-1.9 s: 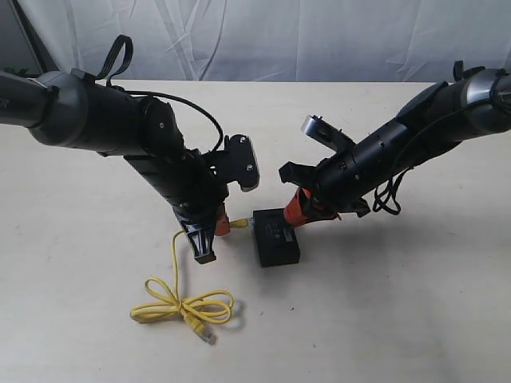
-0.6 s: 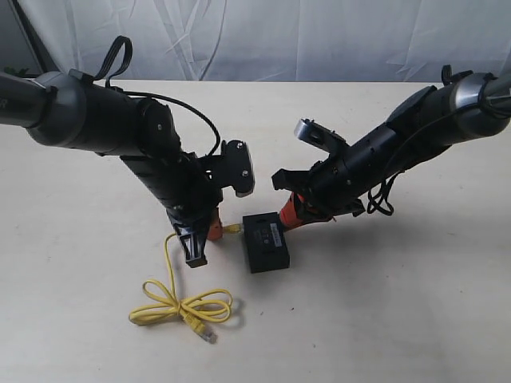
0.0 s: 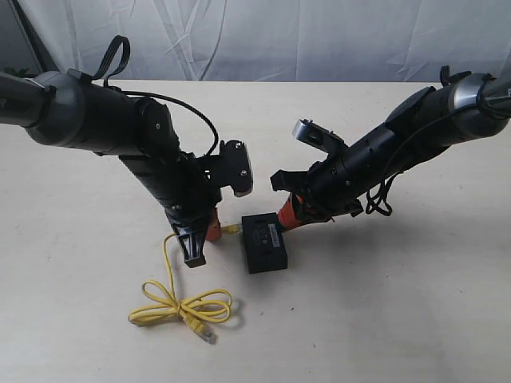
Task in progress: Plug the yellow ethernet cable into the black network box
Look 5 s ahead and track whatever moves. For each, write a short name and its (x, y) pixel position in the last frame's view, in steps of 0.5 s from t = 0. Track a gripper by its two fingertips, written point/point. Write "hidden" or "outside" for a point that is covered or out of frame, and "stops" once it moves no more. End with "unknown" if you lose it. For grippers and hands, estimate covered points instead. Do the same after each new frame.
black network box: (264, 243) (267, 240) (269, 238) (270, 237) (271, 237) (271, 236) (271, 236) (270, 234) (270, 231) (270, 230) (274, 229)
robot's left gripper: (217, 232)/(217, 235) (216, 232)/(217, 235) (217, 228)/(218, 231) (220, 228)/(220, 231) (219, 228)/(219, 231) (219, 228)/(219, 231) (219, 228)/(220, 231) (220, 226)/(221, 229) (221, 224)/(221, 227) stops
robot's right gripper: (276, 225)/(276, 225) (276, 225)/(276, 225) (295, 205)/(295, 205) (277, 216)/(277, 216) (277, 217)/(277, 217) (281, 215)/(281, 215) (290, 217)/(290, 217) (280, 216)/(280, 216) (281, 213)/(281, 213) (281, 212)/(281, 212) (295, 204)/(296, 204)

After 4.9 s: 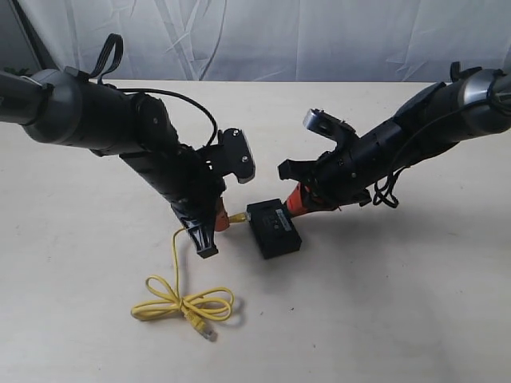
robot's left gripper: (222, 223)/(223, 226) (224, 223)/(224, 226) (224, 223)/(224, 226) (224, 223)/(224, 226) (224, 223)/(224, 226) (223, 221)/(224, 227) (221, 214)/(226, 234) (220, 179)/(226, 200) (215, 172)/(216, 172) (159, 145)/(159, 145) (121, 139)/(121, 139)
robot's right gripper: (287, 210)/(287, 210) (296, 190)/(296, 190) (281, 207)/(281, 208) (280, 215)/(280, 215) (277, 216)/(278, 216) (279, 199)/(279, 199) (289, 185)/(289, 185) (288, 186)/(289, 186) (288, 186)/(288, 186) (288, 187)/(288, 187) (316, 176)/(317, 176)

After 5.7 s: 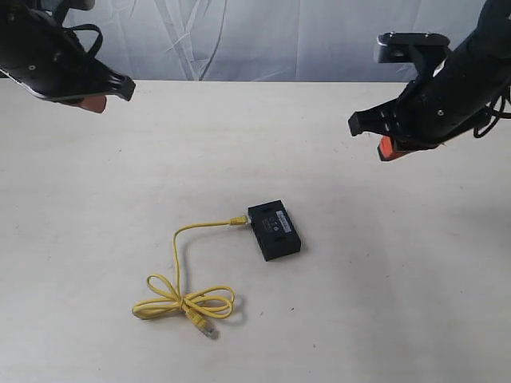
robot's left gripper: (99, 106)/(100, 106) (79, 104)/(79, 104) (61, 80)/(62, 80) (8, 75)/(9, 76) outside outside stops
robot's right gripper: (383, 155)/(383, 155) (468, 146)/(469, 147) (501, 142)/(501, 142) outside outside outside outside outside outside outside outside

